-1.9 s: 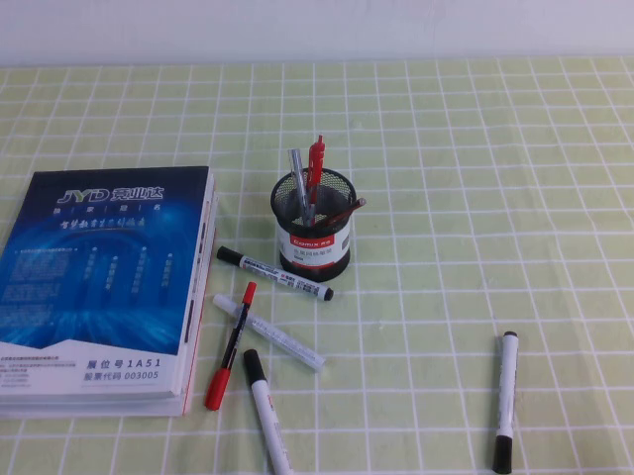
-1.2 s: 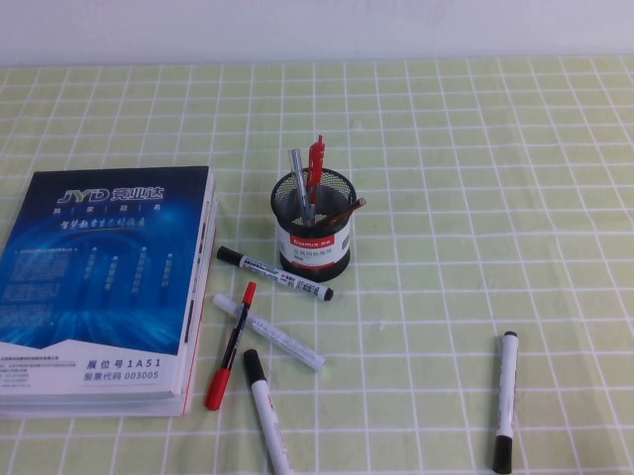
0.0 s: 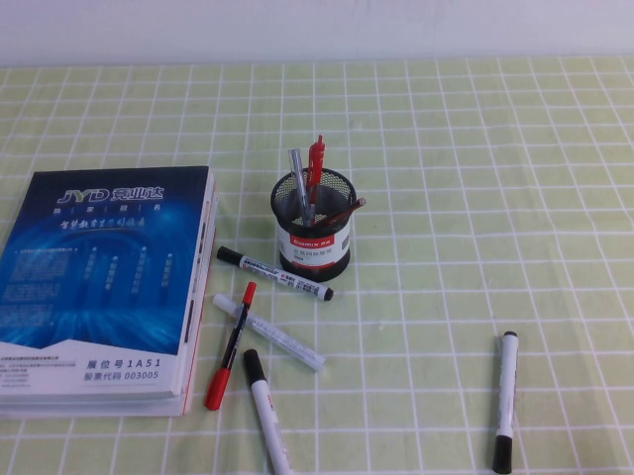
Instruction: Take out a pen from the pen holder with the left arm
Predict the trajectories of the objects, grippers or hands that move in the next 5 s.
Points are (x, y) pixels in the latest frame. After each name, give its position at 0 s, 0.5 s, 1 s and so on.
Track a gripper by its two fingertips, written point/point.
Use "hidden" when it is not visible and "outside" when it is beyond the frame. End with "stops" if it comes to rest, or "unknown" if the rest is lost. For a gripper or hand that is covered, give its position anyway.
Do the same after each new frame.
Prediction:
robot's left gripper: outside outside outside outside outside outside (26, 231)/(26, 231) (191, 230)/(191, 230) (297, 220)/(297, 220) (328, 203)/(349, 218) (341, 193)/(365, 209)

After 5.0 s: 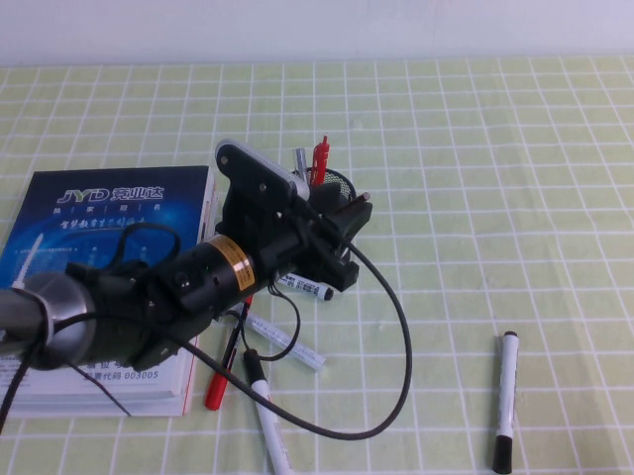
dark red pencil: (333, 220) (333, 215) (341, 218) (315, 138) (362, 187) (362, 246) (359, 306) (399, 343) (426, 357) stops
black mesh pen holder: (314, 225) (323, 229) (356, 248) (348, 250) stops
red click pen: (316, 194) (324, 199) (352, 217) (347, 220) stops
translucent grey pen: (307, 203) (313, 208) (338, 227) (333, 231) stops
robot's left gripper: (340, 193)/(365, 209) (353, 188)/(361, 194) (352, 180)/(355, 182) (326, 100)/(328, 102) (375, 151)/(378, 154) (353, 258)/(355, 260) (368, 286)/(371, 288) (344, 266)/(373, 286) (350, 257)/(353, 258) (313, 254)/(313, 254) (288, 284)/(288, 285)

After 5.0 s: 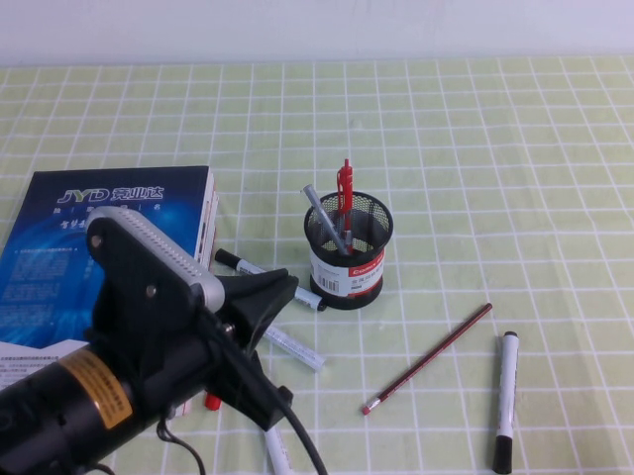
robot's left gripper: (288, 284)/(288, 284) (196, 203)/(196, 203) outside outside outside stops

